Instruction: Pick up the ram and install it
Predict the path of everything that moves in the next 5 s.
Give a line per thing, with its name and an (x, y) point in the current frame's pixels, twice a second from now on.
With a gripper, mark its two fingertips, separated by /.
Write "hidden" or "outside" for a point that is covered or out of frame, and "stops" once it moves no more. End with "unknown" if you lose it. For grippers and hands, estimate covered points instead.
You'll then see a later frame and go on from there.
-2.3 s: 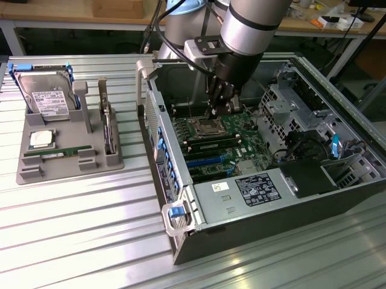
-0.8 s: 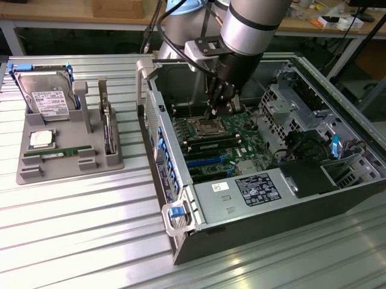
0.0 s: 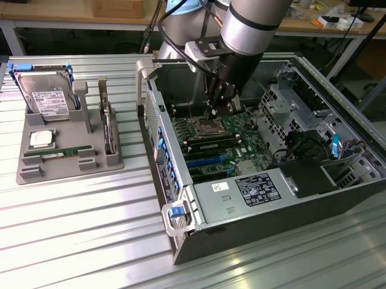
gripper: (209, 116)/(209, 116) (209, 116)/(209, 116) (209, 116)/(209, 116) (209, 116)/(209, 116) (209, 116)/(209, 116) (210, 115)/(210, 116) (213, 109)/(213, 109) (215, 104)/(215, 104) (216, 103)/(216, 103) (218, 101)/(218, 101) (219, 101)/(219, 101)

